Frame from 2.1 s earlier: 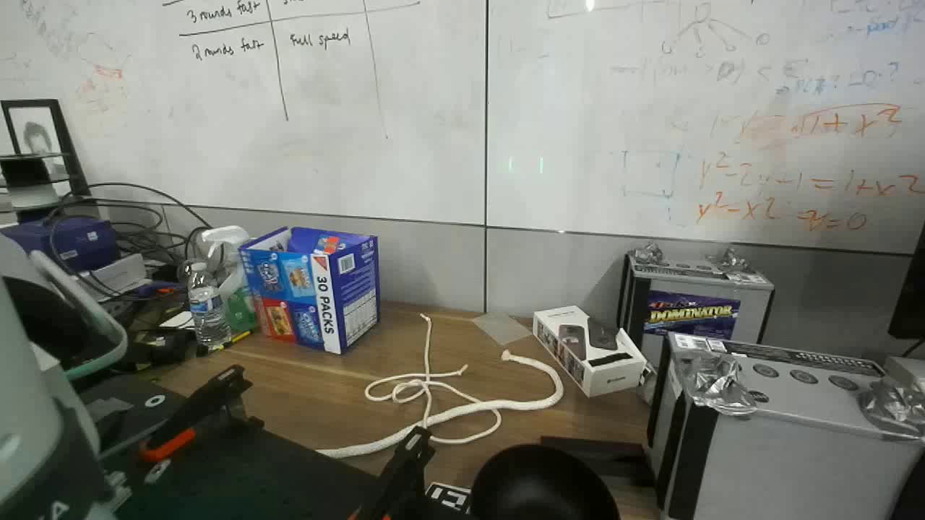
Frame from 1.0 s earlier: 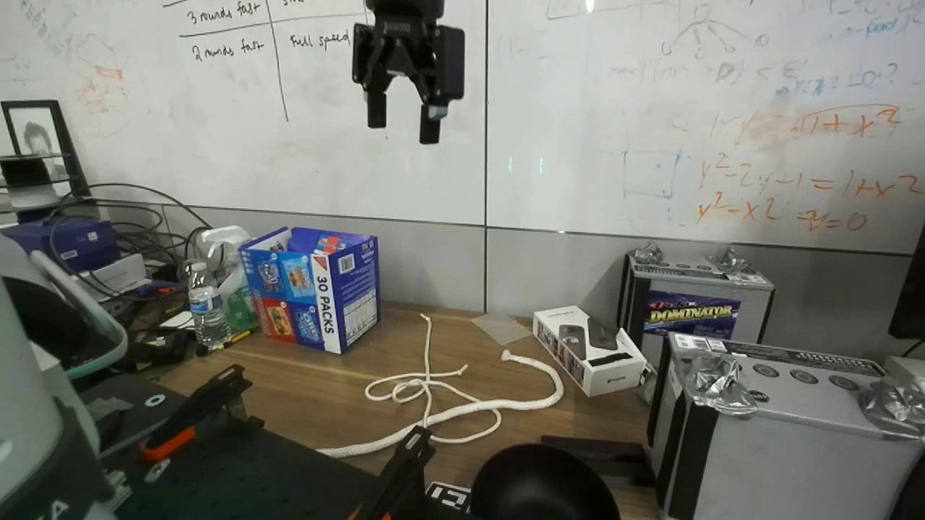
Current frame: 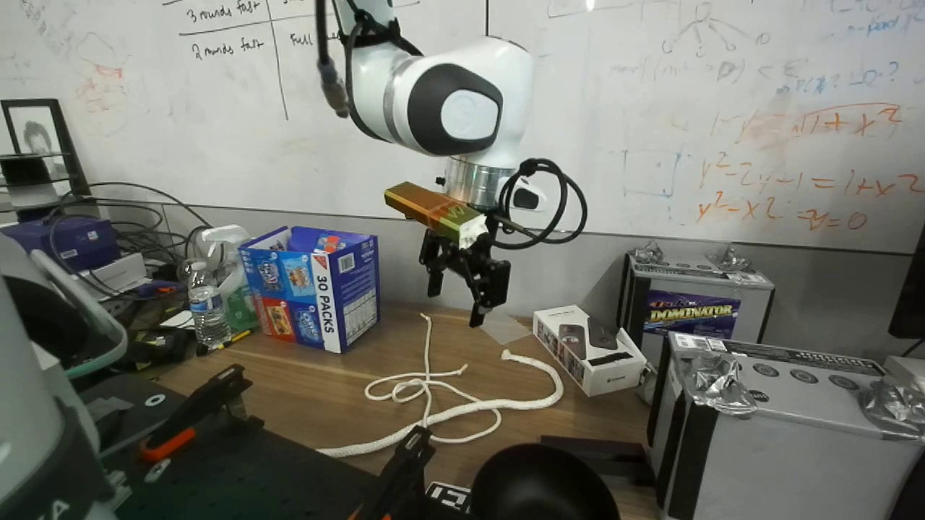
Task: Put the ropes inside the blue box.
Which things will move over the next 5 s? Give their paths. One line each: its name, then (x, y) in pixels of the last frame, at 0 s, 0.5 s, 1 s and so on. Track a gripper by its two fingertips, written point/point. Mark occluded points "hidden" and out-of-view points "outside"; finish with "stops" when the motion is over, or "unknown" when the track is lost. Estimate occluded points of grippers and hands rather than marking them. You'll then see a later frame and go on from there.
thick white rope: (460, 410) (460, 410) (460, 410) (460, 410) (460, 410) (456, 412) (448, 416) (438, 392) (429, 365) (415, 297) (378, 196)
thin white rope: (429, 387) (429, 387) (429, 387) (429, 387) (429, 387) (428, 387) (427, 387) (424, 387) (420, 387) (410, 382) (386, 353)
gripper: (475, 325)/(435, 299) (470, 372)/(431, 344) (483, 406)/(449, 376) (498, 417)/(469, 387) (497, 424)/(471, 395) (498, 432)/(475, 405) (495, 426)/(486, 417) (491, 419)/(488, 416) (475, 333)/(471, 331) (430, 235)/(426, 233) (382, 132)/(379, 130)

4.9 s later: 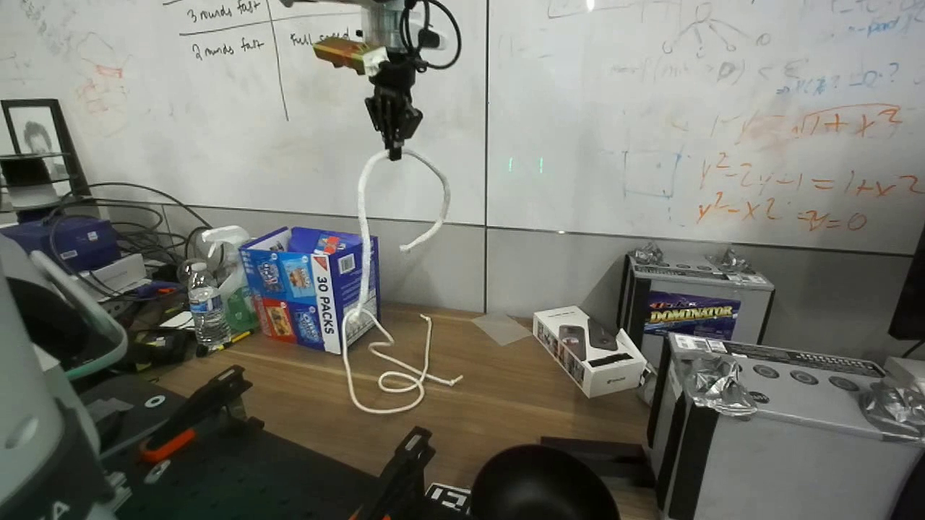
thick white rope: (392, 221) (344, 131) (317, 84) (317, 113) (318, 143) (293, 172) (278, 179) (307, 161) (338, 160) (340, 183) (325, 208)
thin white rope: (395, 365) (364, 322) (341, 348) stops
gripper: (396, 159)/(392, 157) (334, 62)/(331, 62) (312, 24)/(309, 23) (358, 59)/(356, 58) (341, 89)/(339, 88) (290, 117)/(287, 116) (279, 119)/(275, 118) (305, 103)/(302, 102) (338, 102)/(336, 101) (328, 139)/(326, 138) (310, 159)/(308, 158)

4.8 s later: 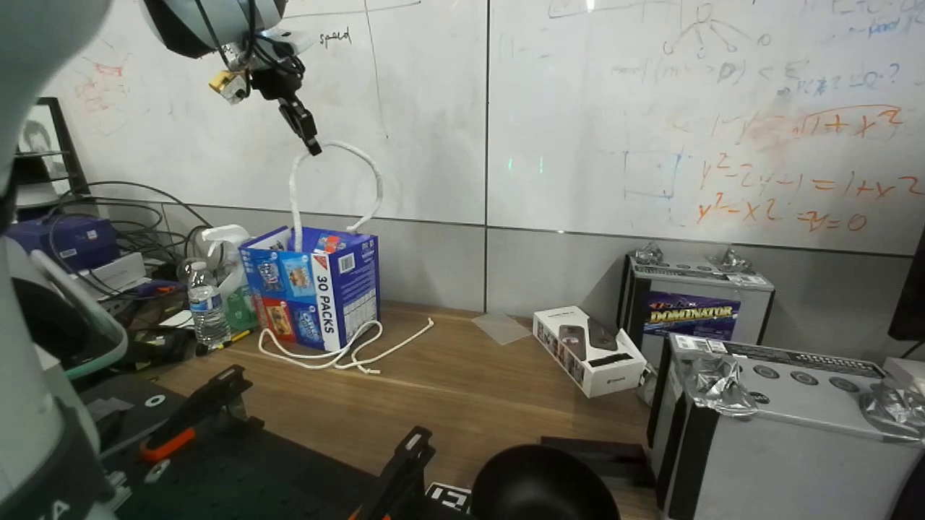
thick white rope: (332, 202) (316, 215) (306, 222) (295, 230) hidden hidden hidden hidden hidden hidden hidden
gripper: (317, 153)/(315, 152) (299, 164)/(297, 164) (284, 175)/(282, 174) (280, 183)/(277, 182) (296, 185)/(284, 183) (315, 181)/(290, 183) (322, 222)/(297, 216) (334, 281)/(308, 260) (325, 307)/(301, 282) (327, 337)/(304, 312) (341, 354)/(317, 331)

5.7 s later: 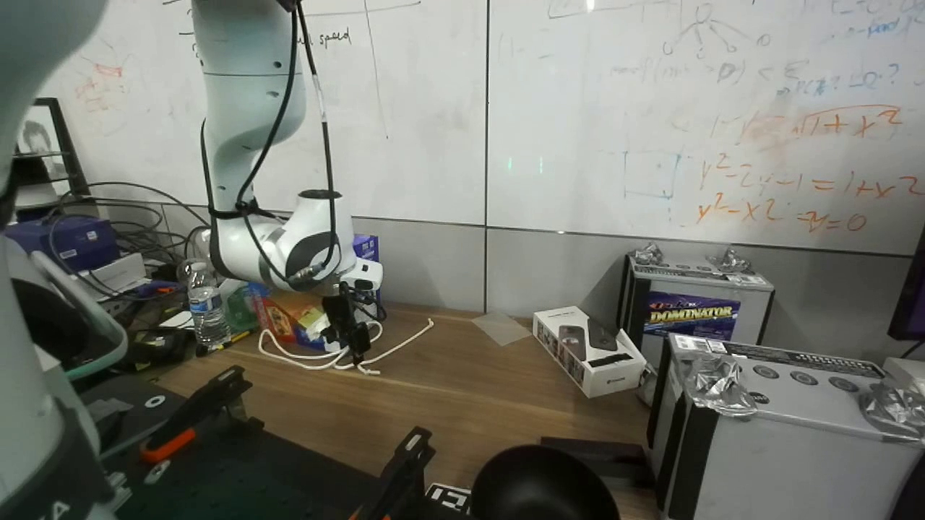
thin white rope: (341, 348) (341, 348) (341, 348) (341, 348) (341, 349) (341, 350) (342, 350) (344, 354) (338, 350) (336, 284) (333, 218)
gripper: (357, 361)/(332, 342) (359, 363)/(333, 346) (361, 362)/(335, 345) (369, 366)/(344, 349) (371, 367)/(346, 351) (369, 369)/(344, 354) (367, 368)/(346, 357) (365, 364)/(359, 362) (352, 362)/(348, 360) (356, 296)/(352, 294) (348, 201)/(344, 198)

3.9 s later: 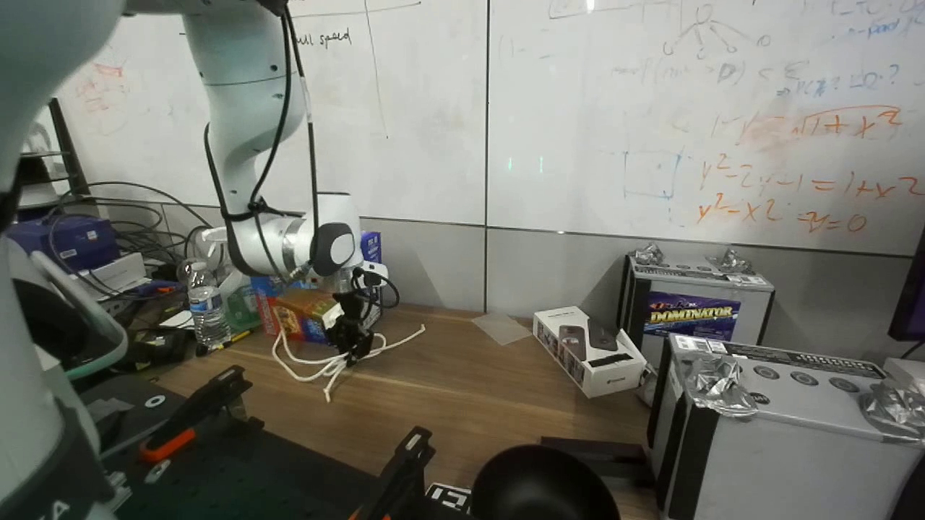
thin white rope: (338, 358) (336, 293) (334, 227) (319, 163) (292, 126) (303, 157) (310, 177) (313, 203) (317, 237) hidden hidden
gripper: (353, 366)/(349, 365) (355, 308)/(351, 305) (351, 214)/(347, 212) (317, 114)/(314, 112) (291, 87)/(288, 85) (304, 121)/(302, 119) (309, 144)/(308, 141) (313, 159)/(312, 156) (317, 168)/(313, 161) (327, 172)/(314, 163) (336, 125)/(303, 135)

